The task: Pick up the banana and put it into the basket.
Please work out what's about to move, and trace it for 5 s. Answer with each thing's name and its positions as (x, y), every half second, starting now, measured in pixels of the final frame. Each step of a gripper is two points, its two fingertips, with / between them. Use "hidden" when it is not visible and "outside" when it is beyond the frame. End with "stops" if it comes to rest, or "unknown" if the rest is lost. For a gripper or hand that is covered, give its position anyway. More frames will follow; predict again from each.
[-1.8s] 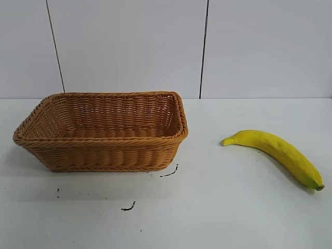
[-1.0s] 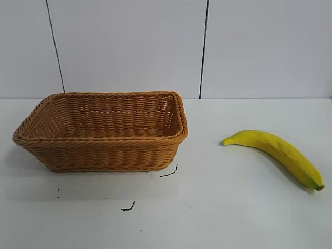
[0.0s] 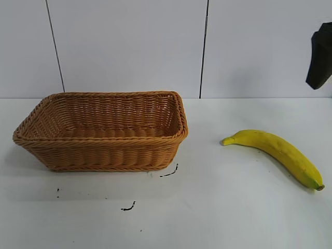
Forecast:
yellow banana: (279, 152) (279, 152) (279, 152) (279, 152) (278, 152) (278, 152) (277, 152) (277, 153) (276, 107) (230, 65) (142, 58)
black robot gripper: (313, 88)/(331, 78) (288, 114)/(327, 103) (276, 137)/(312, 125) (266, 152)/(301, 138) (262, 154)/(295, 141) (266, 155)/(293, 143) (269, 156)/(292, 145) (273, 157)/(291, 147) (272, 112)/(291, 103) (227, 71)/(245, 62) (143, 66)/(155, 56)

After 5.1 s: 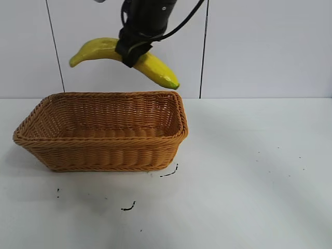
yellow banana: (127, 58) (111, 90) (107, 112) (114, 125) (115, 128) stops
black robot gripper: (128, 66)/(139, 56) (113, 100)/(125, 90) (102, 113)/(120, 99) (95, 108)/(122, 90) (156, 93)/(188, 81) (233, 75)/(270, 72) outside outside outside outside outside

